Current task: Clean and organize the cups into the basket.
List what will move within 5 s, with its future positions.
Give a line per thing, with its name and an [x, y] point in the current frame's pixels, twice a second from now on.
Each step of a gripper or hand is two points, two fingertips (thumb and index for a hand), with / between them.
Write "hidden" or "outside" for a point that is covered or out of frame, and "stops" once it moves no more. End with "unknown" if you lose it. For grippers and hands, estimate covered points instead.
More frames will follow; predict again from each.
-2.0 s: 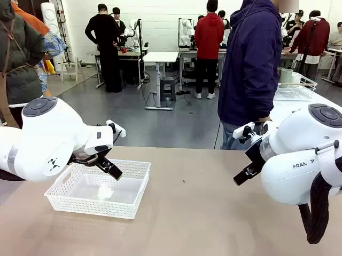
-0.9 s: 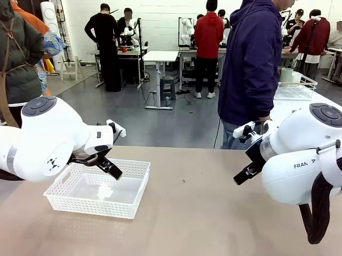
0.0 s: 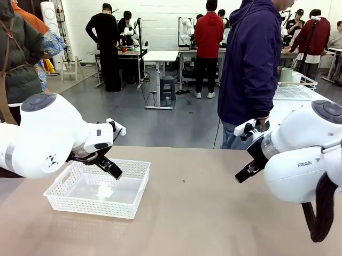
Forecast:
green cup: [286, 77] [286, 77] [286, 77] [287, 71] [290, 62] [293, 60] [295, 61] [294, 61] hidden [287, 58] [286, 74]
blue towel: hidden hidden hidden [309, 98] [307, 84] [309, 68] [310, 72] [304, 74] [300, 67] [297, 75] [289, 88]
hand on the left: [268, 133]/[261, 139] [268, 134]/[259, 139] outside [321, 81]/[326, 85] [312, 64]/[318, 70] [302, 55]/[310, 62] [302, 56]/[308, 61] [309, 56]/[317, 59] outside [305, 52]/[309, 58] [297, 51]/[308, 60]
hand on the right: outside outside [289, 69]/[290, 65] [288, 65]/[291, 61] [290, 59]/[296, 55] [291, 57]/[298, 54] [293, 57]/[301, 52] [293, 54]/[299, 51] [289, 52]/[293, 49] outside outside
robot's left gripper: [118, 177]/[102, 165] [88, 182]/[72, 166] [72, 174]/[55, 156] [79, 176]/[64, 161] [39, 146]/[46, 147] outside outside outside stops
robot's right gripper: [257, 167]/[238, 179] [290, 143]/[269, 162] [304, 136]/[280, 161] [293, 143]/[271, 163] [302, 152]/[294, 157] outside outside outside stops

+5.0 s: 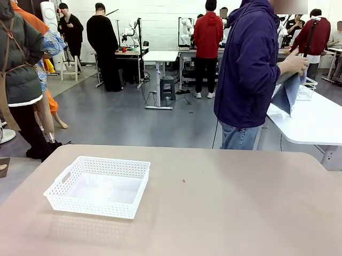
green cup: [286, 74] [312, 104] [279, 170] [266, 180] stops
blue towel: [289, 88] [287, 88] [288, 91] [288, 91] [285, 89] [279, 85] [271, 81] [273, 81] [278, 84] [282, 86] [283, 86]
hand on the left: [297, 51]/[308, 60] [326, 91]/[322, 99] [287, 148]/[280, 156] [279, 159]/[265, 164] [289, 133]/[272, 130] [289, 62]/[295, 69] [281, 62]/[284, 65] [282, 62]/[286, 65] [291, 64]/[295, 68] [296, 66]/[300, 71] [294, 68]/[298, 73]
hand on the right: outside [294, 67]/[299, 69] [294, 68]/[299, 71] [294, 68]/[298, 71] [290, 66]/[295, 68] [284, 62]/[289, 61] [278, 59]/[283, 59] [280, 59]/[284, 59] [287, 61]/[292, 60] [291, 63]/[296, 61] [290, 65]/[295, 63]
robot's left gripper: outside outside outside outside outside outside outside [3, 179]/outside [51, 153]/[31, 144] [69, 157]/[49, 148] [67, 157]/[48, 148]

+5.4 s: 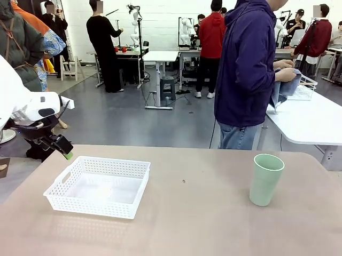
brown cup: hidden hidden [284, 65] [293, 62] hidden hidden hidden hidden hidden hidden hidden
blue towel: [284, 86] [285, 84] [287, 87] [292, 82] [295, 78] [290, 75] stops
hand on the left: [293, 69]/[296, 75] [292, 71]/[294, 76] [292, 71]/[295, 77] [294, 64]/[300, 67] [290, 55]/[298, 54] [290, 54]/[297, 52] [288, 53]/[299, 53] [286, 53]/[299, 54] stops
hand on the right: [290, 66]/[294, 64] [279, 68]/[282, 67] [283, 65]/[287, 61] [288, 61]/[293, 57] outside outside outside outside outside outside outside
robot's left gripper: [69, 157]/[49, 148] [74, 158]/[54, 150] [74, 158]/[54, 150] [74, 158]/[54, 150] [74, 158]/[54, 150] [73, 159]/[53, 150] [70, 167]/[51, 159] [67, 173]/[49, 164] [66, 177]/[48, 167] [65, 178]/[48, 168] [64, 181]/[47, 170]
robot's right gripper: outside [310, 201]/[325, 223] [295, 200]/[308, 222] [287, 185]/[291, 202] [287, 184]/[291, 201] [285, 182]/[289, 200] [281, 180]/[285, 197] [276, 182]/[281, 199] [267, 184]/[272, 201] [258, 182]/[262, 198] [251, 183]/[255, 199]

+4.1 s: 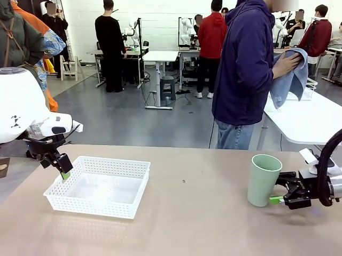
white plastic basket: [99, 188] [99, 188] [99, 188] [99, 188] [99, 188] [99, 188] [101, 189] [102, 190] [115, 190] [144, 187] [173, 185]
green cup: [263, 180] [263, 180] [262, 180] [261, 180] [260, 180] [260, 180] [261, 181] [262, 182] [269, 173] [284, 151] [299, 129]
hand on the left: [285, 53]/[299, 54] [286, 54]/[299, 55] [286, 54]/[299, 57] [286, 54]/[300, 58] [287, 56]/[300, 59] [287, 57]/[301, 61] [287, 57]/[301, 61] [287, 57]/[300, 60] [286, 57]/[300, 60] [286, 58]/[299, 62] [285, 59]/[298, 63]
robot's left gripper: [66, 177]/[48, 167] [65, 179]/[48, 168] [63, 182]/[46, 171] [63, 188]/[45, 179] [64, 190]/[51, 184] [59, 188]/[58, 188] [59, 188]/[58, 188] [60, 189]/[58, 188] [77, 191]/[76, 191] [108, 191]/[106, 191] [131, 187]/[130, 187]
robot's right gripper: [265, 184]/[270, 201] [256, 182]/[261, 198] [250, 183]/[255, 199] [250, 183]/[255, 199] [247, 188]/[248, 194] [247, 188]/[249, 195] [247, 185]/[252, 199] [248, 185]/[252, 199] [255, 176]/[260, 191] [277, 139]/[280, 153] [280, 136]/[284, 150]

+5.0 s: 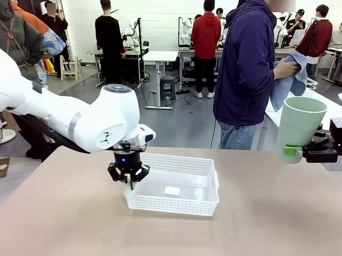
white plastic basket: [173, 185] [179, 185] [185, 186] stops
green cup: [299, 129] [296, 128] [293, 128] [235, 122] [209, 155] [203, 165] [201, 166] [201, 173] [201, 180] [201, 185] [201, 188]
robot's left gripper: [131, 187]/[130, 187] [146, 189]/[145, 189] stops
robot's right gripper: [280, 136]/[284, 150] [280, 137]/[283, 151] [279, 137]/[282, 151] [235, 128]/[236, 145] [214, 163]/[216, 180] [207, 169]/[209, 184] [207, 169]/[209, 185] [206, 175]/[209, 191] [208, 185]/[211, 200] [205, 184]/[209, 202] [205, 184]/[208, 201]

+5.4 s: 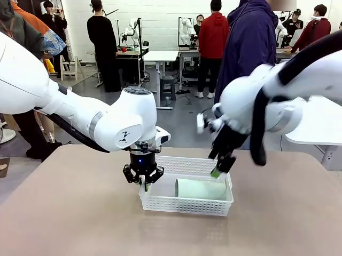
brown cup: hidden hidden hidden [284, 79] [296, 98] [289, 155] [283, 181] stops
blue towel: hidden hidden [289, 84] [288, 94] [291, 92] [294, 91] [294, 90] [292, 87] [282, 80] [273, 75] [272, 73]
hand on the left: outside outside [299, 56]/[305, 62] [300, 60]/[305, 69] [309, 87]/[312, 99] [299, 133]/[297, 148] [292, 155]/[285, 167] [303, 145]/[287, 145] [289, 85]/[286, 88] [278, 58]/[281, 62] [276, 56]/[280, 59]
hand on the right: outside outside outside outside [300, 66]/[293, 76] [302, 65]/[295, 76] [303, 62]/[296, 73] [298, 59]/[292, 69] [287, 55]/[285, 61] [275, 52]/[277, 55] [271, 52]/[274, 54]
robot's right gripper: [212, 158]/[214, 175] [281, 132]/[287, 149] [322, 148]/[333, 164] [330, 146]/[340, 160] [328, 146]/[339, 159] [328, 146]/[339, 159] [328, 146]/[339, 159] [328, 146]/[338, 160] [312, 164]/[320, 178] [302, 174]/[311, 189] [304, 174]/[312, 189]

